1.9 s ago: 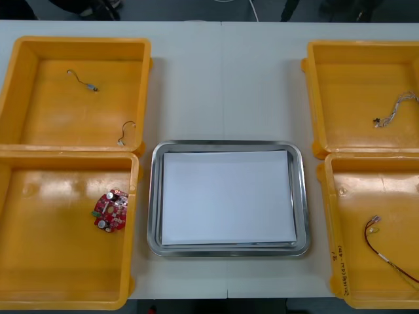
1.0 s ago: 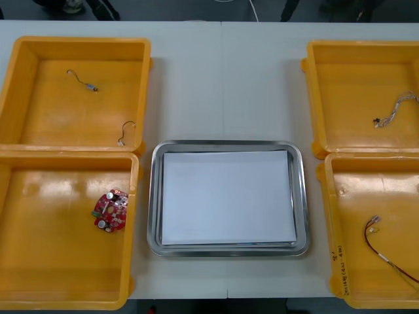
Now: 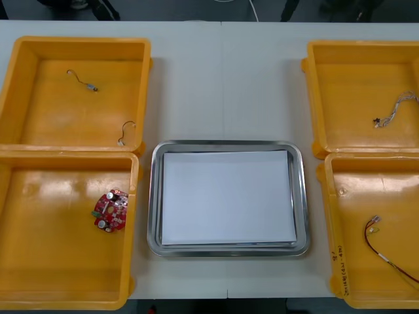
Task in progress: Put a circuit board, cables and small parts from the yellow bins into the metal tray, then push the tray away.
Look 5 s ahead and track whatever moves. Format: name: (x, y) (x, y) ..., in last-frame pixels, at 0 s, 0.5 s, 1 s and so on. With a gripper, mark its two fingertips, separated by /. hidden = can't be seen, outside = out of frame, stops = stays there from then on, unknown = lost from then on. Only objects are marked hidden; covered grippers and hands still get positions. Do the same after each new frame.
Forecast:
robot's left gripper: outside outside outside outside outside outside outside (4, 185)/outside (31, 183)/(6, 194) (50, 180)/(26, 191) (66, 181)/(44, 197)
robot's right gripper: outside outside outside outside outside outside outside outside outside (415, 215)/outside (409, 222)/outside

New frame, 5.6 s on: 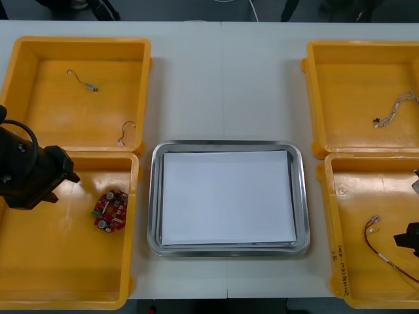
red circuit board: (112, 211) (112, 211) (112, 211) (112, 211) (112, 211) (112, 211) (112, 214) (110, 218) (99, 218) (85, 212) (81, 195)
robot's left gripper: (80, 181)/(61, 197) (91, 181)/(74, 198) (97, 191)/(81, 208) (104, 200)/(88, 216) (103, 205)/(87, 221) (107, 205)/(91, 221) (100, 212)/(98, 214) (100, 212)/(98, 214) (89, 214)/(87, 216) (67, 207)/(65, 209) (65, 188)/(62, 189)
robot's right gripper: (391, 241)/(411, 236) (389, 246)/(407, 235) (378, 252)/(394, 241) (375, 257)/(391, 246) (376, 262)/(391, 249) (371, 264)/(386, 251) (369, 267)/(384, 254) (370, 261)/(385, 249) (369, 261)/(384, 249) (375, 254)/(376, 254) (373, 251)/(373, 250)

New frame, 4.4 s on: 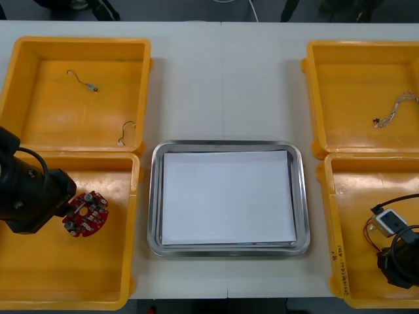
red circuit board: (86, 214) (81, 197) (107, 193) (142, 193) (164, 201) (176, 209) (179, 214) (184, 217) (188, 219) stops
red, black and yellow cable: (389, 251) (388, 251) (405, 242) hidden hidden (409, 180) (394, 179) (380, 180) (366, 180) (364, 181) (362, 182)
robot's left gripper: (70, 209)/(68, 211) (63, 190)/(60, 192) (91, 180)/(89, 181) (129, 180)/(126, 181) (158, 187)/(155, 187) (166, 198)/(164, 199) (171, 201)/(168, 202) (173, 204)/(171, 205) (179, 206)/(174, 207) (188, 205)/(167, 208) (186, 193)/(165, 196)
robot's right gripper: (375, 255)/(377, 254) (373, 251)/(373, 250) (390, 242)/(391, 242) outside outside (411, 180)/(411, 180) (382, 178)/(383, 177) (359, 180)/(359, 179) (357, 181)/(357, 181) stops

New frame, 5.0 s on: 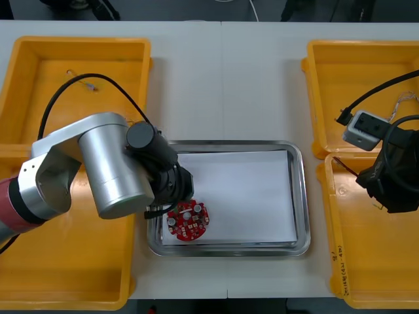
red, black and yellow cable: (363, 182) (338, 188) (307, 194) (278, 203) (266, 213) (262, 216) (260, 218) stops
robot's left gripper: (187, 194)/(166, 198) (172, 168)/(150, 175) (153, 154)/(130, 163) (116, 136)/(92, 142) (83, 121)/(59, 128) (75, 104)/(52, 110) (75, 86)/(53, 92) (71, 70)/(49, 75) (82, 66)/(62, 71) (86, 67)/(68, 73) (94, 76)/(76, 81)
robot's right gripper: (356, 183)/(356, 182) (329, 189)/(330, 188) (301, 196)/(301, 196) (269, 204)/(269, 203) (258, 214)/(258, 213) (250, 214)/(250, 213) (251, 222)/(251, 221) (250, 223)/(251, 222) (246, 233)/(252, 212) (244, 226)/(252, 205) (270, 208)/(280, 187)

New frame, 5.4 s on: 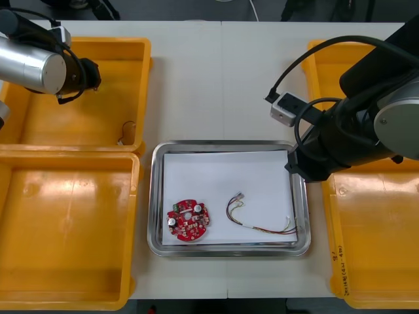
small grey part with thin wire: (84, 82) hidden hidden hidden hidden hidden hidden hidden (89, 96) (124, 103) hidden
robot's left gripper: (101, 78)/(83, 82) (102, 82)/(84, 85) (102, 83)/(85, 86) (103, 85)/(90, 87) (98, 86)/(95, 86) (102, 92)/(98, 93) (99, 99)/(96, 100) (92, 100)/(88, 100) (98, 100)/(93, 100) (134, 102)/(130, 103) (162, 124)/(158, 125)
robot's right gripper: (286, 169)/(300, 151) (309, 140)/(327, 127) (336, 116)/(355, 107) (357, 102)/(378, 96) (375, 102)/(398, 99) (383, 106)/(406, 105) (392, 102)/(415, 103) (389, 96)/(411, 99) (398, 94)/outside (402, 92)/outside (402, 93)/outside

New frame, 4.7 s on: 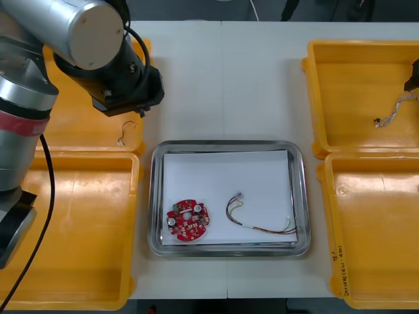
small grey part with thin wire: (139, 105) hidden hidden hidden hidden hidden hidden hidden (186, 182) stops
white twisted cable: (397, 109) (397, 109) (397, 109) (397, 109) (397, 109) (396, 110) (397, 108) (401, 104) (405, 100) hidden hidden
robot's left gripper: (148, 109)/(144, 110) (169, 137)/(165, 138) (186, 161)/(182, 161) (191, 179)/(187, 179) (198, 182)/(186, 182) (203, 182)/(182, 182) (197, 178)/(176, 179) (166, 148)/(143, 151) (132, 123)/(109, 128) (115, 119)/(92, 119) (116, 109)/(95, 112)
robot's right gripper: (403, 90)/outside (402, 94)/outside (400, 95)/outside (395, 98)/(415, 104) (387, 102)/(406, 108) (382, 108)/(400, 114) (387, 110)/(395, 113) (390, 109)/(390, 109) (404, 95)/(404, 95) outside outside

